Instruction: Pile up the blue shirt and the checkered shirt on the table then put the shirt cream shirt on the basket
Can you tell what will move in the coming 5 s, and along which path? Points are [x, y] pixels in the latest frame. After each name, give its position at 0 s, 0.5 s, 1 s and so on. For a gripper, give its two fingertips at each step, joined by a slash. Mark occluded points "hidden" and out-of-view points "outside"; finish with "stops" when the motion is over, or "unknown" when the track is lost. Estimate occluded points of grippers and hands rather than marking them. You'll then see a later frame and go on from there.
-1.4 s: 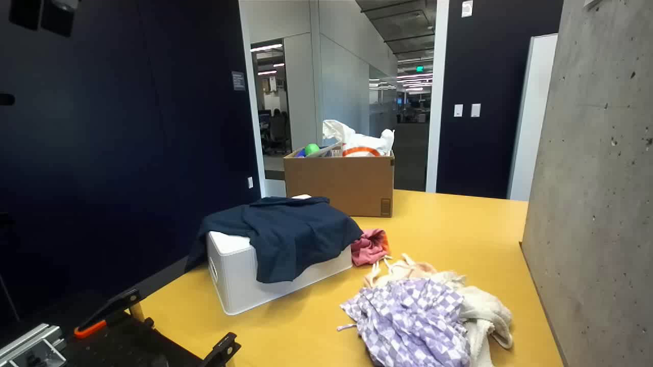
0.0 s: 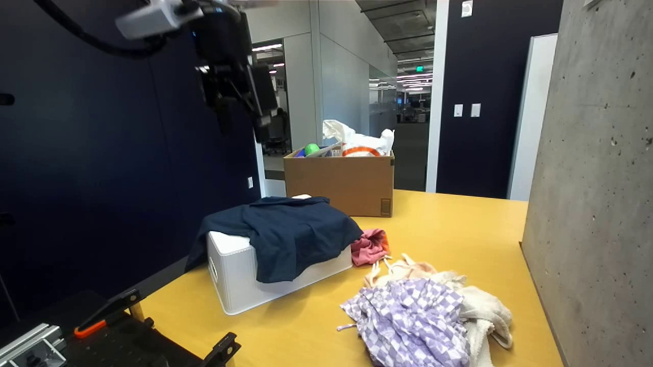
dark blue shirt: [280, 232] [280, 232] [280, 232] [280, 233] [280, 233] [275, 232] [269, 233] [268, 215] [315, 217] [365, 237] [349, 241]
gripper: [264, 141]/[231, 135] [298, 222]/[265, 211] [294, 236]/[265, 227] [289, 224]/[262, 216] [290, 239]/[267, 232] [283, 236]/[275, 233] [251, 232]/[248, 231] [257, 177]/[254, 176] [347, 132]/[343, 132] [390, 105]/[385, 105] [274, 129]/[271, 128]

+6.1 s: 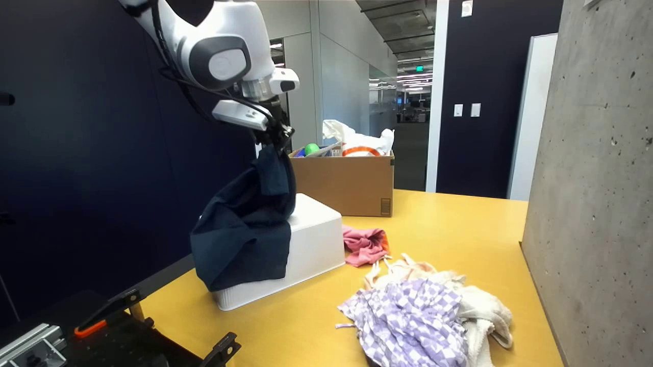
dark blue shirt: [246, 228] [245, 232] [244, 236] [243, 239] [242, 240] [241, 243] [246, 242] [273, 224] [306, 210] [318, 232] [324, 255]
gripper: [280, 156]/[277, 155] [257, 192]/[254, 191] [247, 206]/[243, 205] [256, 182]/[239, 178] [281, 201]/[253, 195] [277, 228]/[250, 223] [273, 228]/[257, 224] [281, 208]/[276, 207] [316, 159]/[311, 159] [349, 156]/[344, 156] [312, 229]/[307, 227]

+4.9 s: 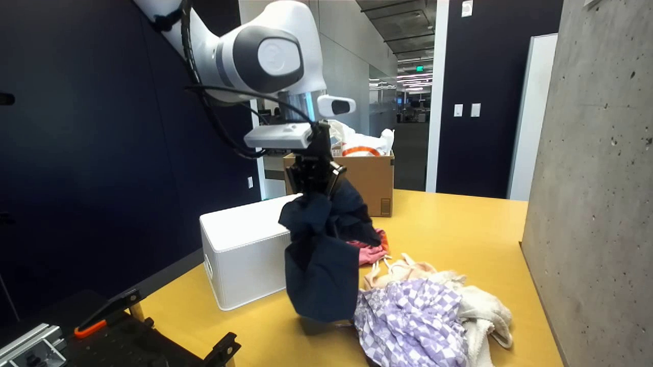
dark blue shirt: [326, 248] [318, 275] [309, 303] [303, 321] stops
purple checkered shirt: [410, 322] [410, 322] [410, 322] [410, 323] [410, 325] [409, 327] [410, 330] [416, 326] [409, 284] [360, 261] [314, 270]
gripper: [328, 209]/[322, 208] [301, 279]/[295, 277] [323, 300]/[311, 294] [381, 263]/[350, 251] [430, 278]/[390, 260] [427, 318]/[388, 296] [422, 346]/[392, 326] [421, 321]/[412, 316] [419, 249]/[414, 247] [359, 204]/[355, 202] [299, 237]/[294, 235]

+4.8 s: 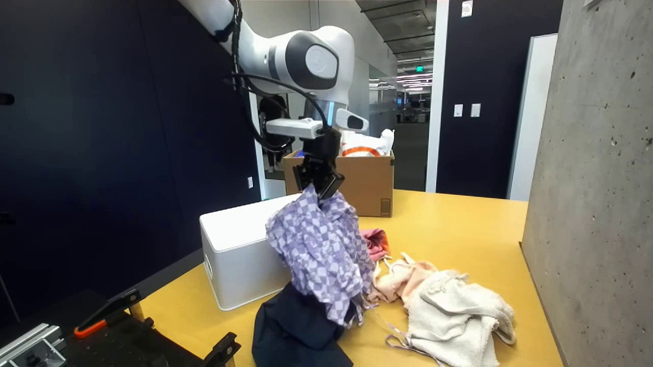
purple checkered shirt: [322, 253] [302, 296] [305, 301] stops
cream knit shirt: [459, 318] [459, 318] [459, 318] [459, 318] [459, 318] [459, 318] [459, 318] [463, 323] [468, 326] [464, 308] [441, 260]
peach top with strings: [407, 282] [407, 282] [407, 282] [407, 282] [407, 282] [407, 282] [407, 282] [407, 285] [409, 288] [408, 283] [402, 270]
gripper: [317, 214]/[312, 213] [291, 265]/[287, 263] [304, 293]/[300, 291] [327, 280]/[309, 272] [359, 249]/[330, 239] [414, 243]/[379, 232] [437, 287]/[400, 273] [460, 314]/[422, 299] [465, 324]/[442, 315] [454, 305]/[449, 303] [436, 235]/[432, 234]

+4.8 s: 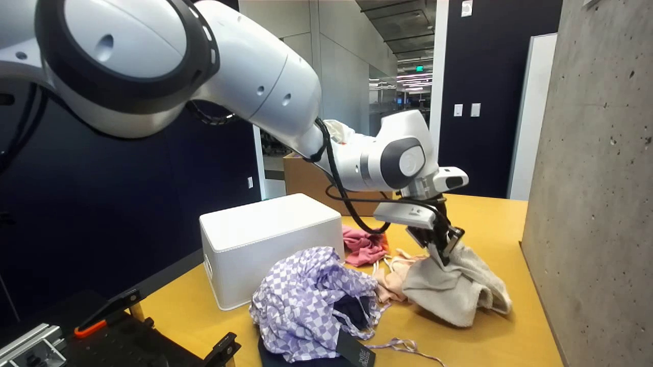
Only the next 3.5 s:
cream knit shirt: [456, 285] [416, 224] [357, 193] [299, 172] [247, 188] [253, 207] [260, 204] [260, 204]
peach top with strings: [404, 276] [396, 259] [356, 229] [313, 221] [277, 228] stops
gripper: [446, 267]/[442, 266] [409, 199]/[406, 198] [351, 164]/[348, 164] [285, 145]/[282, 145] [240, 167]/[237, 166] [255, 195]/[252, 195] [277, 193]/[262, 192] [291, 170]/[265, 169]

